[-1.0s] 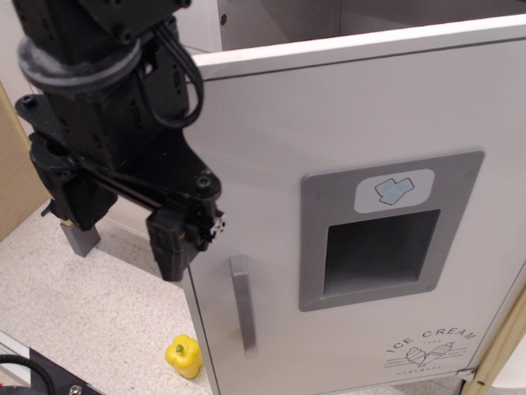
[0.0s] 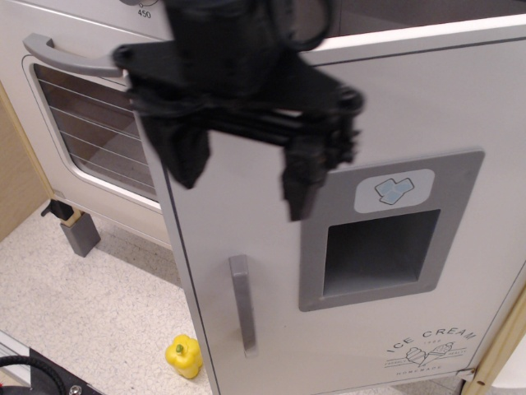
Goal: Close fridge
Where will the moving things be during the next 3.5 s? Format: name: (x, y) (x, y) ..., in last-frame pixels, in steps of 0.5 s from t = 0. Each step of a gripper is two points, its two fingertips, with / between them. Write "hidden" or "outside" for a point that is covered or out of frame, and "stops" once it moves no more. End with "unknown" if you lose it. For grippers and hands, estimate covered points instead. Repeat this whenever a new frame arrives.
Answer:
white toy fridge door: (344, 212) (340, 203) (339, 185) (346, 164) (350, 159) (351, 158) (356, 151) (371, 135)
black robot gripper: (188, 188)/(298, 221) (232, 168)/(335, 193) (254, 144)/(348, 164) (263, 115)/(351, 128) (253, 129)/(339, 145) (257, 156)/(339, 172) (278, 143)/(358, 154) (288, 116)/(366, 123)

